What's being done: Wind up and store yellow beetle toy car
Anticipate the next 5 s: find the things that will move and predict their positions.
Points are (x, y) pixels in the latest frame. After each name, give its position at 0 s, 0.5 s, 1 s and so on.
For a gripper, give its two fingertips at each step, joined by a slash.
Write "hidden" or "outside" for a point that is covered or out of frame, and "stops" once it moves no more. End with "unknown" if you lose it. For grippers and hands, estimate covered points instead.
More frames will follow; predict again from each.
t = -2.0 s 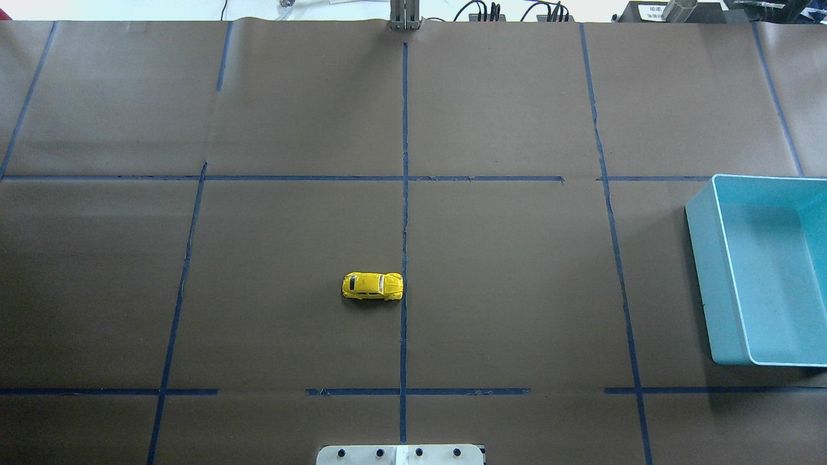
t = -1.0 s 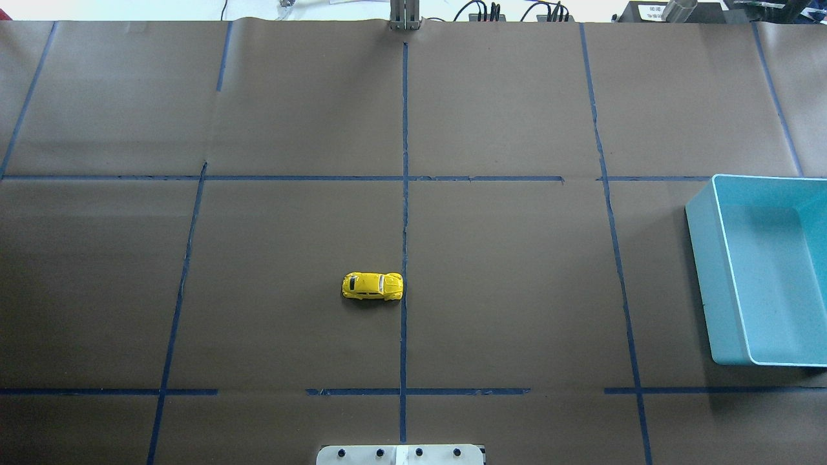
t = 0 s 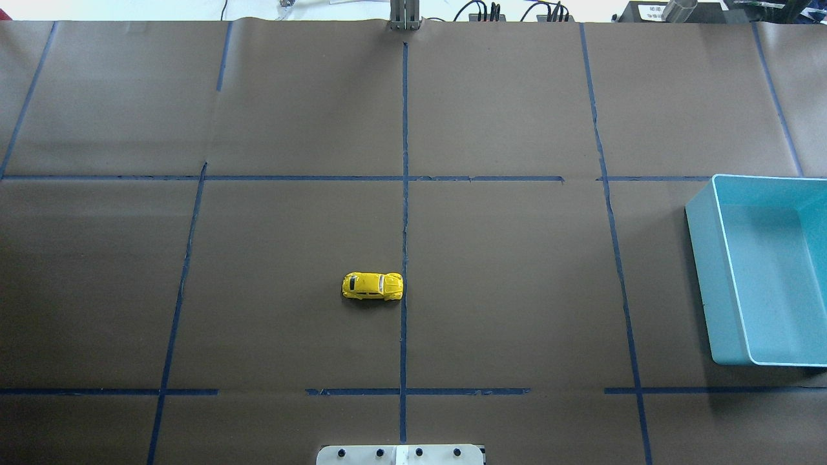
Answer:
robot's left gripper: outside outside outside outside (67, 108)/(103, 153) (216, 196)/(224, 251) (291, 239)/(285, 292) (321, 249)/(318, 300) (354, 252)/(353, 300) (363, 258)/(361, 306) (369, 262)/(368, 309)

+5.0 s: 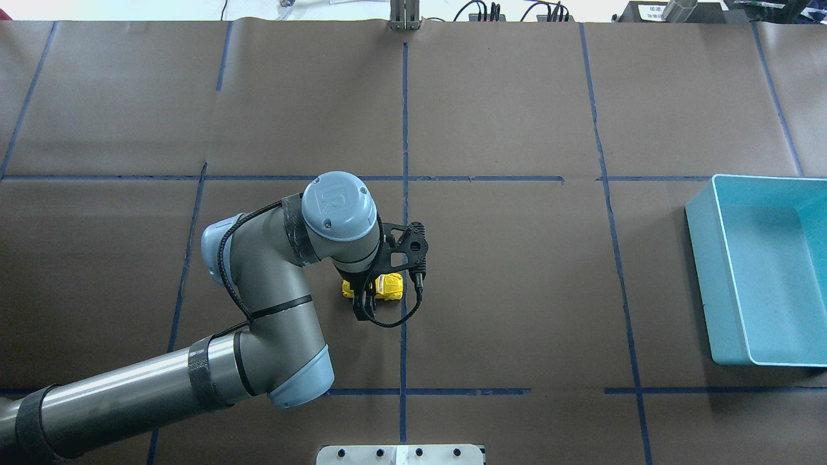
yellow beetle toy car: (372, 285) (372, 285) (372, 285) (372, 285) (372, 285) (372, 285) (375, 283) (377, 274) (382, 269) (377, 272) (362, 273)
robot's left gripper: (369, 262)/(369, 309) (378, 266)/(378, 313) (383, 268)/(383, 312) (387, 269)/(387, 309) (389, 272)/(389, 312) (388, 273)/(387, 312) (390, 275)/(390, 301) (391, 263)/(391, 289) (397, 258)/(398, 284) (391, 260)/(394, 286) (379, 263)/(381, 288)

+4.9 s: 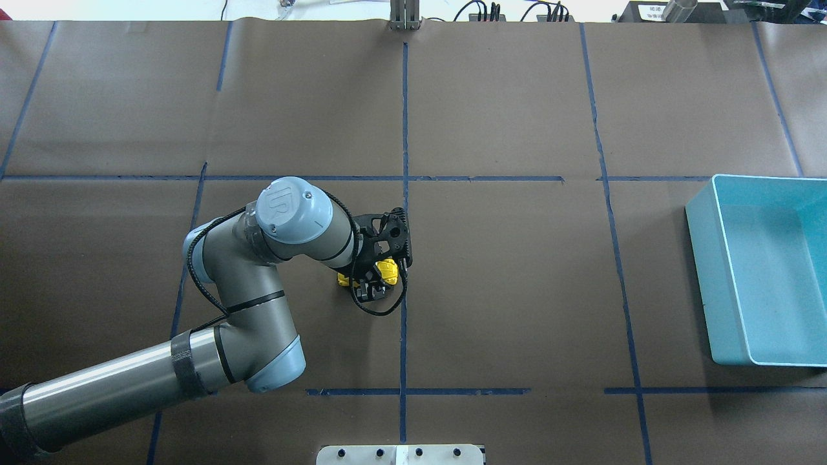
yellow beetle toy car: (367, 273) (348, 275) (343, 275) (411, 276) (481, 276) (561, 276) (613, 278) stops
robot's left gripper: (383, 262)/(385, 288) (363, 265)/(364, 290) (359, 265)/(360, 290) (356, 254)/(357, 298) stops

